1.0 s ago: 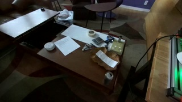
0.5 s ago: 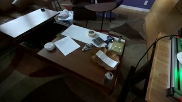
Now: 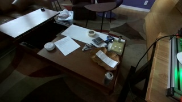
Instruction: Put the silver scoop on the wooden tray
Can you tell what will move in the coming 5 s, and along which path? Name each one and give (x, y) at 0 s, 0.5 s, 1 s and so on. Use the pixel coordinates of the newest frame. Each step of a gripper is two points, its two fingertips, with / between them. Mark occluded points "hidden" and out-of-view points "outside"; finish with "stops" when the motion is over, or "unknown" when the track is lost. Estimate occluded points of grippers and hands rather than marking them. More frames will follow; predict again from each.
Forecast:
gripper: outside (156, 4)/(150, 12) (148, 24)/(142, 33) (132, 26)/(123, 33) (122, 29)/(113, 32) (121, 33)/(112, 36) (114, 36)/(104, 36) (112, 34)/(104, 33) (113, 35)/(105, 34) (118, 42)/(110, 43) (116, 44)/(108, 45)

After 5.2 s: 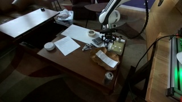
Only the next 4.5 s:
silver scoop: (107, 46) (107, 46) (107, 46) (107, 46) (107, 44) (106, 47) (105, 51) (104, 55) (104, 53) (103, 51)
gripper: (113, 44)/(105, 44) (109, 43)/(102, 41) (108, 46)/(102, 44) (105, 46)/(104, 45) (106, 45)/(105, 44) (107, 43)/(107, 42) (109, 52)/(109, 52) (103, 55)/(103, 55) (99, 53)/(99, 53) (101, 50)/(101, 50)

